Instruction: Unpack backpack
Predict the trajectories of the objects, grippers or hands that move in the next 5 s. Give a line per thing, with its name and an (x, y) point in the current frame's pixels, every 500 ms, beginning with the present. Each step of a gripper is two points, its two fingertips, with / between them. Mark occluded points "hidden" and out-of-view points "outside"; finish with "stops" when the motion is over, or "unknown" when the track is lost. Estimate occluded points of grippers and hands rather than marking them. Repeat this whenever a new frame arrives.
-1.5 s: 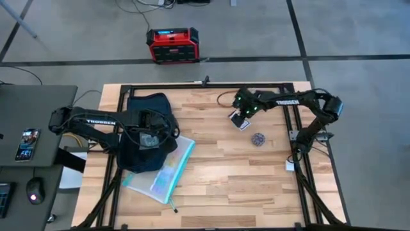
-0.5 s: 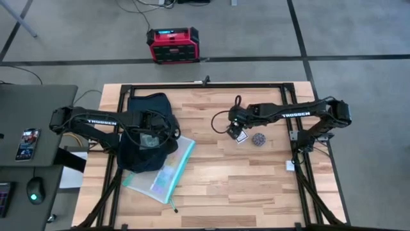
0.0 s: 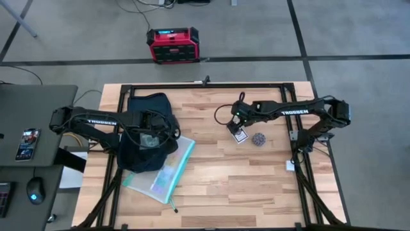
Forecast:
clear pouch with teal zipper: (160, 166) (160, 166) (160, 166) (160, 166) (159, 166) (157, 167) (153, 166) stops
playing card box: (238, 133) (238, 134) (238, 135) (232, 139) (208, 154) (184, 160) (181, 161) (184, 163) (180, 162) (171, 159) hidden
left gripper: (172, 145)/(174, 142) (172, 145)/(174, 142) (172, 145)/(174, 142) (172, 145)/(174, 142) (172, 145)/(174, 142) (171, 145)/(173, 142) (166, 143)/(169, 140) stops
right gripper: (231, 126)/(238, 133) (234, 127)/(236, 137) (238, 129)/(235, 140) (235, 132)/(230, 145) (209, 147)/(208, 161) (184, 153)/(183, 166) (177, 152)/(177, 164) (181, 154)/(180, 165) (183, 156)/(183, 167) (176, 155)/(177, 162) (196, 147)/(197, 153)

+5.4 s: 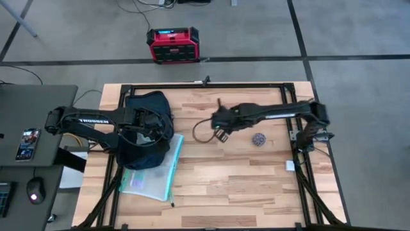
patterned purple ball: (258, 139) (258, 139) (258, 139) (258, 139) (258, 139) (258, 139) (239, 146) (214, 155) (189, 161) (175, 159) (168, 157)
left gripper: (164, 142)/(167, 139) (164, 142)/(167, 139) (164, 142)/(167, 139) (164, 142)/(167, 139) (164, 142)/(167, 139) (164, 142)/(167, 139) (164, 142)/(167, 139) (164, 142)/(167, 139) (163, 142)/(166, 139) (159, 141)/(162, 138) (150, 136)/(152, 133)
right gripper: (218, 129)/(220, 134) (241, 129)/(242, 137) (260, 129)/(259, 140) (259, 131)/(257, 145) (259, 132)/(257, 145) (259, 133)/(257, 145) (239, 140)/(238, 152) (214, 148)/(214, 161) (189, 154)/(190, 167) (174, 152)/(176, 165) (166, 151)/(168, 164)

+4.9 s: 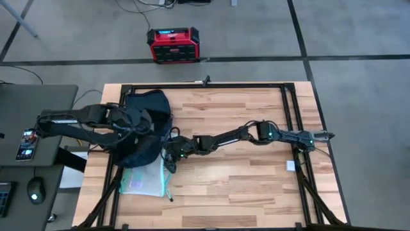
clear pouch with teal zipper: (147, 164) (147, 164) (147, 163) (148, 163) (148, 163) (149, 163) (152, 164) (156, 164) stops
patterned purple ball: (168, 157) hidden hidden hidden hidden hidden hidden hidden hidden (177, 160) (177, 160)
right gripper: (167, 151)/(168, 164) (163, 153)/(165, 166) (164, 149)/(166, 162) (165, 148)/(167, 160) (166, 152)/(168, 164) (167, 155)/(169, 167) (170, 156)/(171, 168) (176, 153)/(177, 165) (203, 148)/(206, 162) (236, 148)/(238, 162) (268, 155)/(266, 166)

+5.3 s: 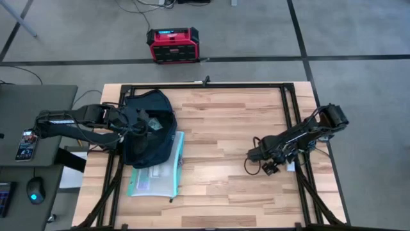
small white charger block: (291, 166) (273, 168) (261, 165) hidden hidden (181, 169) (173, 168) (165, 166) stops
left gripper: (148, 137)/(151, 135) (148, 137)/(151, 135) (148, 137)/(151, 135) (148, 137)/(151, 135) (148, 137)/(151, 135) (148, 139)/(151, 137) (148, 140)/(151, 137) (148, 143)/(152, 139) (148, 161)/(157, 146) (165, 192)/(161, 178) (173, 209)/(161, 196)
right gripper: (286, 159)/(283, 169) (274, 161)/(269, 171) (263, 160)/(257, 169) (262, 159)/(257, 167) (234, 158)/(233, 167) (189, 163)/(191, 173) (172, 163)/(174, 173) (169, 162)/(170, 173) (188, 166)/(189, 180) (197, 167)/(199, 184) (202, 169)/(204, 187)

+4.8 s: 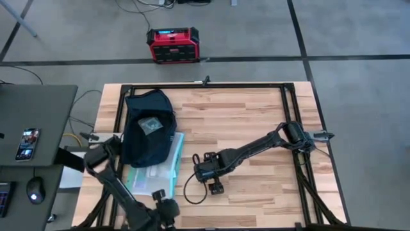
clear pouch with teal zipper: (154, 164) (154, 164) (155, 161) (158, 163) (160, 165) (161, 165) (161, 169) (161, 173) stops
playing card box: (157, 171) (157, 171) (158, 167) (161, 170) (163, 172) (164, 172) (165, 175) (165, 178) stops
small white charger block: (167, 166) (167, 166) (167, 164) (169, 169) (170, 171) (171, 172) (171, 175) (172, 178) stops
left gripper: (175, 211)/(163, 198) (170, 206)/(158, 193) (174, 193)/(169, 188) (175, 193)/(173, 190) (176, 195)/(173, 192) (177, 195)/(174, 192) (175, 198)/(172, 195) (171, 201)/(168, 199) (177, 199)/(175, 196) stops
right gripper: (202, 168)/(204, 186) (201, 171)/(204, 189) (201, 170)/(203, 189) (192, 178)/(193, 194) (185, 185)/(186, 195) (183, 190)/(184, 194) (190, 180)/(191, 184) (195, 169)/(195, 172) (188, 185)/(190, 196) (185, 188)/(186, 191) (188, 185)/(189, 189)

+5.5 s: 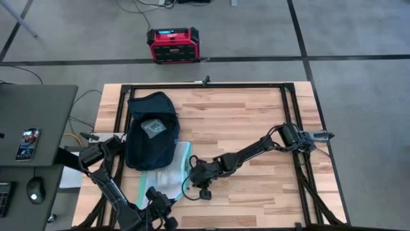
clear pouch with teal zipper: (163, 173) (164, 173) (165, 173) (165, 174) (165, 176) (167, 176) (172, 170) (175, 168) stops
playing card box: (167, 179) (169, 179) (169, 179) (170, 179) (170, 182) (171, 181) (174, 172) (179, 170) (182, 171) stops
small white charger block: (174, 178) (175, 178) (176, 179) (176, 179) (176, 180) (179, 177) (185, 163) (186, 157) stops
left gripper: (175, 202)/(172, 200) (178, 202)/(176, 199) (180, 202)/(177, 199) (180, 202)/(177, 199) (178, 205)/(176, 202) (173, 211)/(169, 208) (165, 216)/(158, 211) (168, 214)/(155, 204) (174, 206)/(160, 190) (170, 202)/(158, 185) (167, 200)/(156, 184)
right gripper: (192, 183)/(192, 186) (189, 188)/(190, 193) (188, 190)/(190, 196) (189, 191)/(190, 195) (193, 187)/(194, 191) (202, 173)/(202, 176) (211, 153)/(211, 156) (214, 149)/(214, 152) (219, 143)/(220, 154) (209, 135)/(210, 146) (201, 130)/(201, 140)

